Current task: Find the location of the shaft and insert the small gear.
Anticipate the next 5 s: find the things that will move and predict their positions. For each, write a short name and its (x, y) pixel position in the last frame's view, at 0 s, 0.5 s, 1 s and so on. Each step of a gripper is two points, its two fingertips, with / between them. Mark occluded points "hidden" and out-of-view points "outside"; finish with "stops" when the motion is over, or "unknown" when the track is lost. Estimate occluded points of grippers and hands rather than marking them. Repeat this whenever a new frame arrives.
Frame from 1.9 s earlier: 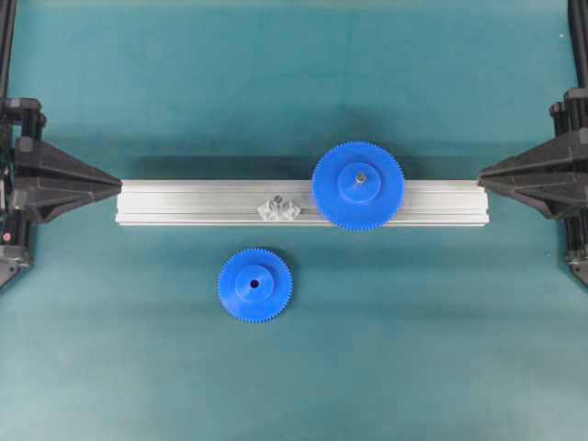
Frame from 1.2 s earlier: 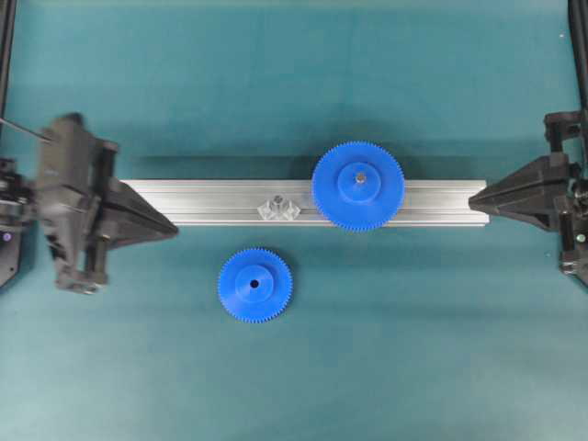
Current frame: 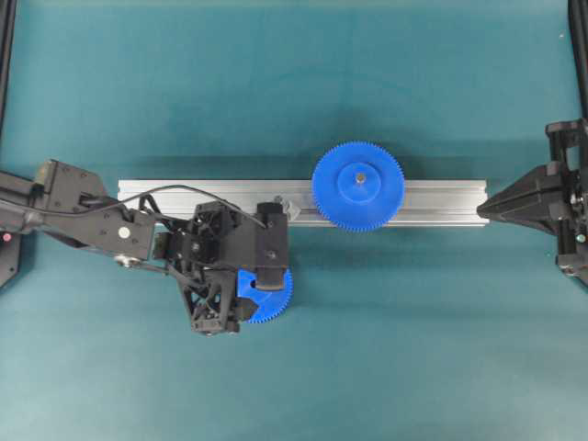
small blue gear: (255, 285) (255, 285) (255, 285) (255, 285) (257, 278) (266, 247) (276, 216) (284, 204) (286, 204) (278, 202) (281, 200)
robot's left gripper: (271, 255)/(269, 314) (272, 257)/(269, 315) (275, 258)/(272, 316) (267, 259)/(263, 315) (269, 267)/(266, 309) (275, 232)/(274, 277) (282, 173)/(281, 220) (295, 180)/(294, 225) (283, 181)/(283, 224) (273, 180)/(272, 223) (294, 179)/(294, 222)
robot's right gripper: (484, 204)/(484, 202) (489, 201)/(489, 200) (489, 201)/(489, 199) (491, 200)/(491, 199) (491, 200)/(491, 198) (493, 200)/(493, 198) (498, 200)/(498, 198) stops

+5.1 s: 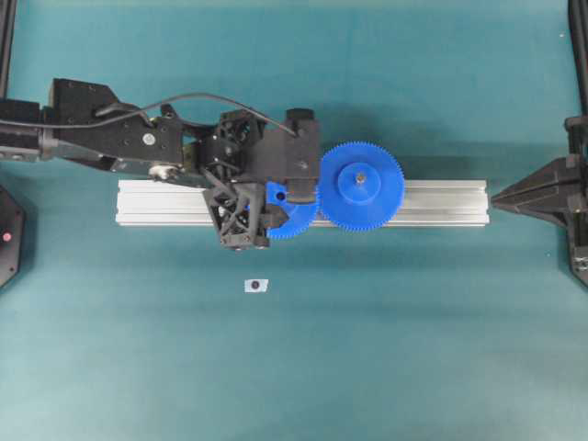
small blue gear: (282, 200) (280, 200) (279, 200) (269, 201) (274, 201) (280, 200) stops
robot's left gripper: (287, 180)/(287, 223) (277, 181)/(276, 224) (272, 181)/(272, 224) (291, 172)/(290, 220) (294, 175)/(293, 224) (280, 183)/(280, 230) (265, 182)/(263, 229) (270, 184)/(268, 231) (263, 183)/(260, 230) (258, 175)/(255, 222) (266, 166)/(262, 214)

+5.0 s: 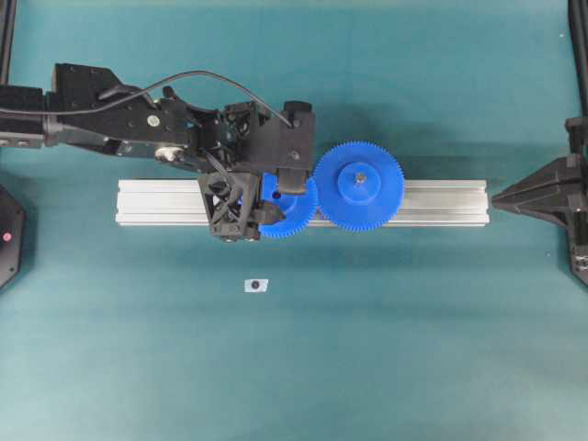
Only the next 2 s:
robot's left gripper: (266, 165)/(262, 213) (267, 159)/(262, 215) (269, 150)/(264, 206) (287, 140)/(282, 198) (289, 161)/(285, 219)

